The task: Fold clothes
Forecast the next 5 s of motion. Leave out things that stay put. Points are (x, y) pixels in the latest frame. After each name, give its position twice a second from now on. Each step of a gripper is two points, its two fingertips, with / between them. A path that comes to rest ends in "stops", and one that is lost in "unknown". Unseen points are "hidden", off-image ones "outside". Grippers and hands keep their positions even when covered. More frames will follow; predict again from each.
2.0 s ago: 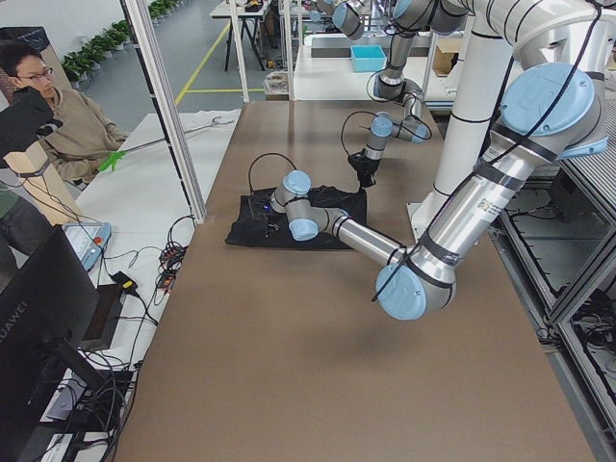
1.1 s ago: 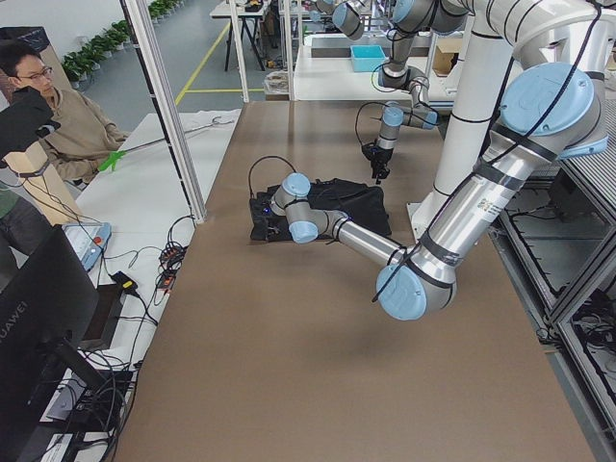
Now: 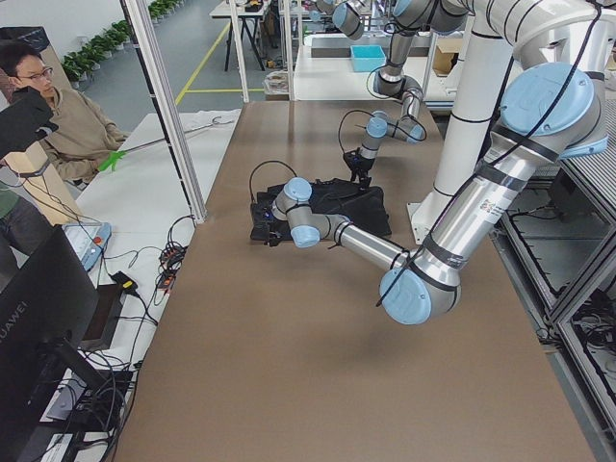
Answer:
right gripper: (361, 190)/(367, 189) (358, 192)/(364, 191) (357, 193)/(363, 192) (355, 193)/(361, 192) (355, 189)/(360, 188) (354, 185)/(360, 184) (353, 181)/(359, 180) (344, 180)/(350, 179) (329, 181)/(334, 180) (313, 182)/(319, 181) (320, 181)/(326, 181)

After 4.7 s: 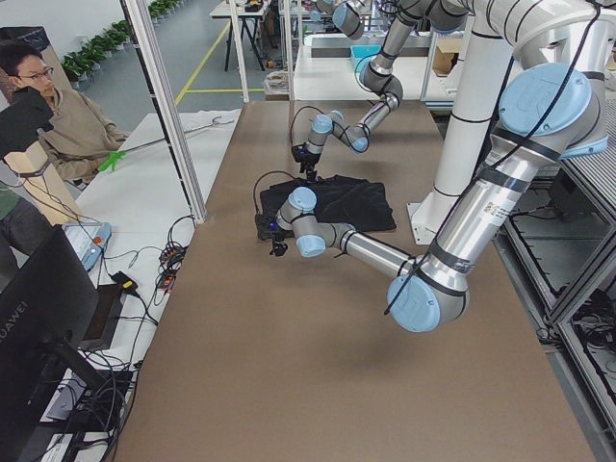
left gripper: (270, 254)/(279, 254) (271, 252)/(280, 253) (272, 251)/(281, 252) (273, 250)/(281, 251) (273, 249)/(282, 250) (273, 248)/(282, 249) (273, 247)/(282, 248) (274, 245)/(283, 246) (318, 240)/(325, 241) (369, 235)/(376, 237) (400, 233)/(406, 235)
right gripper: (308, 182)/(314, 181) (326, 180)/(332, 181) (343, 179)/(349, 180) (354, 180)/(359, 182) (360, 182)/(365, 184) (365, 185)/(370, 187) (367, 186)/(372, 188) (370, 183)/(375, 185) (375, 183)/(380, 185) (381, 184)/(386, 186) (384, 183)/(389, 185)

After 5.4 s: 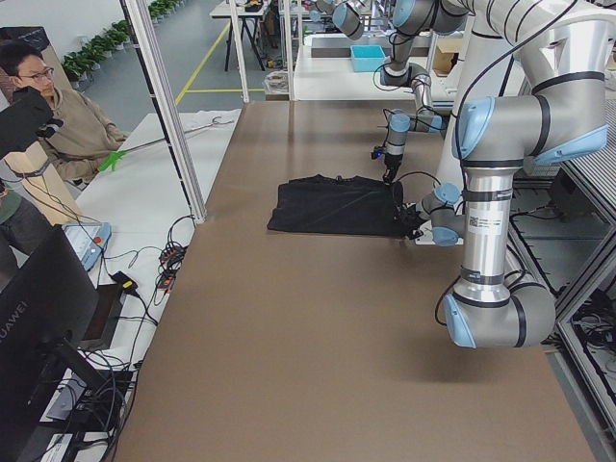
black T-shirt: (338, 206) (338, 206) (335, 206) (326, 206) (318, 205) (310, 205) (307, 206) stops
left gripper: (405, 236)/(411, 238) (402, 232)/(407, 234) (389, 227)/(393, 230) (354, 220)/(359, 223) (319, 213)/(325, 216) (289, 210)/(295, 212) (274, 218)/(280, 219) (263, 222)/(270, 223) (261, 217)/(269, 217) stops
right gripper: (384, 183)/(389, 185) (384, 182)/(389, 184) (376, 180)/(381, 182) (352, 174)/(357, 176) (328, 169)/(333, 171) (305, 165)/(310, 167) (283, 165)/(288, 167) (276, 168)/(280, 170) (300, 176)/(305, 177) (308, 182)/(314, 183) (306, 186)/(312, 188)

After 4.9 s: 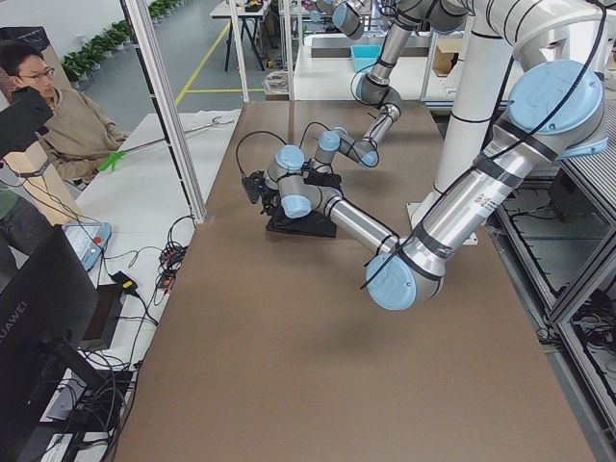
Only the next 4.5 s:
left gripper: (262, 213)/(269, 215) (263, 213)/(271, 215) (263, 214)/(271, 216) (264, 215)/(271, 216) (264, 216)/(271, 218) (264, 218)/(271, 220) (263, 220)/(271, 222) (261, 223)/(269, 225) (238, 270)/(244, 273) (210, 326)/(216, 329)
right gripper: (308, 186)/(314, 188) (298, 187)/(304, 189) (297, 183)/(303, 185) (297, 179)/(302, 181) (293, 186)/(299, 188) (290, 194)/(295, 196) (278, 194)/(284, 196) (259, 189)/(265, 191) (259, 162)/(266, 163) (263, 132)/(270, 130)

